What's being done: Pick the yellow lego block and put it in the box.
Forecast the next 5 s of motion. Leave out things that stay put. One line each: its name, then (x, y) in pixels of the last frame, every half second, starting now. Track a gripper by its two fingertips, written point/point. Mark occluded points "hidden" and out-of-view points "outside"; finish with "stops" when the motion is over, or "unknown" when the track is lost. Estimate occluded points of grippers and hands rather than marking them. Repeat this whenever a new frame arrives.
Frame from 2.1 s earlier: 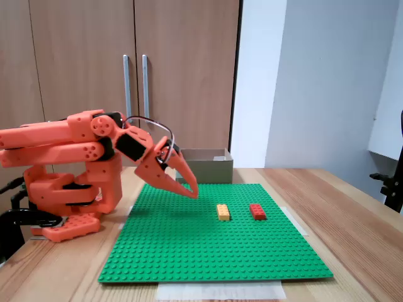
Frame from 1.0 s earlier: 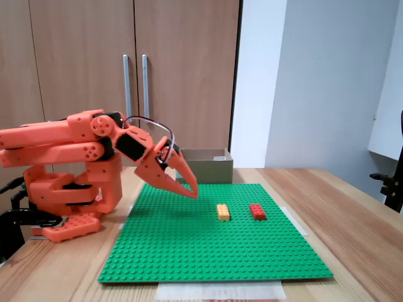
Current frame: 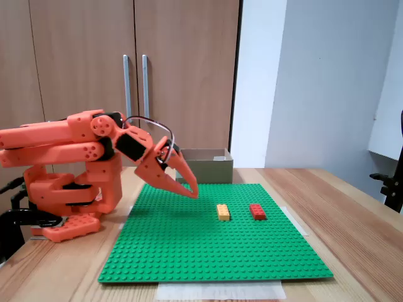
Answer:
gripper: (193, 207)/(193, 207) (193, 207)/(193, 207) (193, 207)/(193, 207) (193, 207)/(193, 207) (191, 211)/(191, 211) (187, 207)/(187, 207) (189, 193)/(189, 193) (199, 189)/(199, 189) (207, 184)/(207, 184) (207, 187)/(227, 186) (205, 189)/(236, 190)

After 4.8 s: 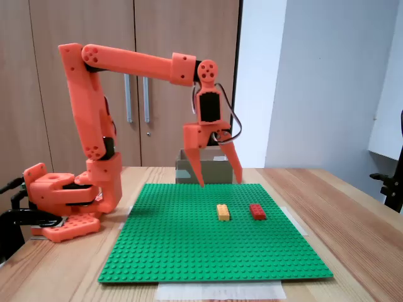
gripper: (205, 189)/(235, 188) (205, 192)/(235, 193) (209, 201)/(238, 203) (211, 209)/(239, 211) (214, 214)/(241, 215) (213, 214)/(239, 216) (212, 213)/(236, 215) (213, 214)/(232, 214) (214, 215)/(230, 215) (216, 215)/(228, 215) (217, 215)/(226, 214)

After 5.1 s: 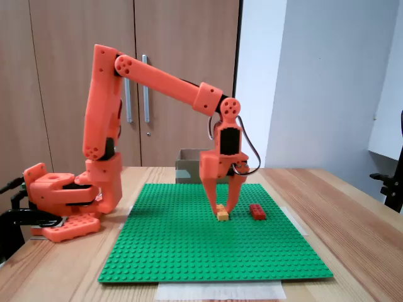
yellow lego block: (222, 212) (219, 209) (220, 192) (213, 175) (216, 150) (215, 137) (211, 124) (208, 126) (205, 128) hidden hidden
gripper: (217, 215)/(225, 214) (215, 215)/(222, 214) (216, 195)/(223, 195) (210, 178)/(217, 176) (211, 155)/(218, 153) (212, 138)/(217, 135) (208, 126)/(212, 123) (204, 126)/(207, 123) (204, 133)/(207, 131) (206, 155)/(209, 153) (202, 167)/(205, 165)

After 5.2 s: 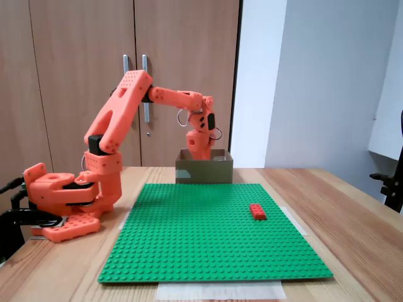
gripper: (201, 171)/(204, 169) (200, 174)/(203, 172) (199, 177)/(205, 174) (207, 155)/(212, 151) (215, 136)/(217, 133) (227, 112)/(227, 112) (245, 94)/(245, 94) (242, 98)/(242, 98) (233, 118)/(234, 118) (225, 151)/(225, 151) (217, 175)/(217, 175)

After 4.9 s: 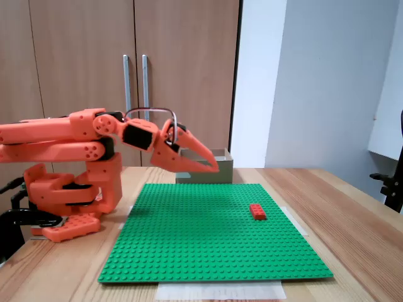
gripper: (219, 172)/(219, 172) (211, 187)/(211, 187) (200, 200)/(200, 200) (196, 204)/(196, 204) stops

